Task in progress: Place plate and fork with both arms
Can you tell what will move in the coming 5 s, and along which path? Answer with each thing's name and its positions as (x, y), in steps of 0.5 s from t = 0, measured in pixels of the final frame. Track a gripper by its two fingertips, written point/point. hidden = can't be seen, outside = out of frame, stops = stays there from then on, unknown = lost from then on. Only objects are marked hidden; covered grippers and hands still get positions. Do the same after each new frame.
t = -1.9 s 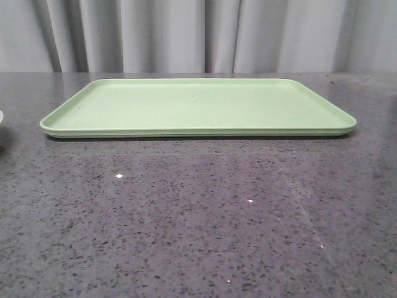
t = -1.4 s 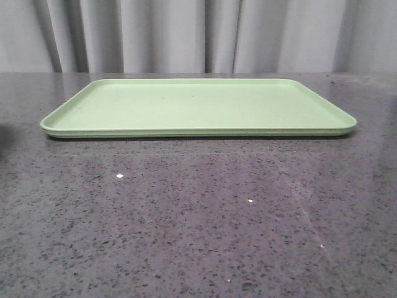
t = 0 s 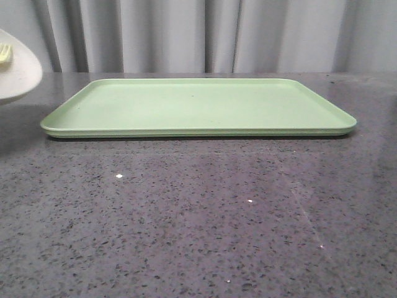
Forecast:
pale pink plate: (16, 67) (98, 75) (181, 83) (182, 89) (182, 94) (181, 98) (181, 101) (181, 101) (181, 101) (181, 101) (185, 101)
yellow fork: (5, 54) (106, 73) (207, 92) (207, 96) (207, 97) (207, 98) (207, 99) (207, 99) (207, 99) (207, 99) (220, 96)
light blue spoon: hidden hidden (192, 86) (193, 91) (192, 94) (192, 96) (192, 97) stops
robot's left gripper: outside (27, 25)/(29, 24) (121, 59)/(122, 58) (123, 70)/(124, 69) (123, 72)/(125, 71) (113, 77)/(135, 62) (68, 18)/(94, 6) outside outside outside outside
robot's right gripper: outside outside outside outside outside outside outside outside (237, 35)/(272, 37) (212, 110)/(245, 108) (222, 119)/(230, 119)

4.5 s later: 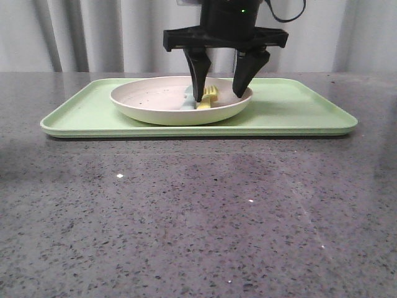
yellow fork: (207, 99) (220, 96) (222, 85) (265, 62) (293, 69) (291, 106) (288, 109) stops
light blue spoon: (190, 98) (189, 98) (182, 98) stops
robot's right gripper: (212, 110)/(245, 108) (222, 119)/(230, 119) (226, 109)/(231, 108) (273, 45)/(278, 45) (301, 95)/(306, 94) (291, 98)/(317, 96) (308, 69)/(337, 70) (364, 49)/(396, 51) outside outside outside

